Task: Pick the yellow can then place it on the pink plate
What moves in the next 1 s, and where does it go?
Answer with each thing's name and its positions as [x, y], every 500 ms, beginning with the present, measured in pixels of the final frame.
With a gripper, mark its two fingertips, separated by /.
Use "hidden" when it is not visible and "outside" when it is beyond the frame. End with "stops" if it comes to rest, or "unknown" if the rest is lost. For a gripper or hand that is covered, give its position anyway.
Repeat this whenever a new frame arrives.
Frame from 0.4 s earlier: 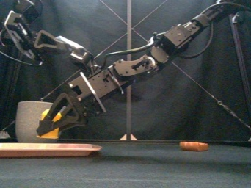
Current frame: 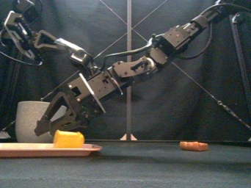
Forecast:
yellow can: [69, 140] [77, 141] [77, 141]
right gripper: [36, 133]/[51, 133] [51, 108]/[63, 112] [110, 73]/[113, 82]

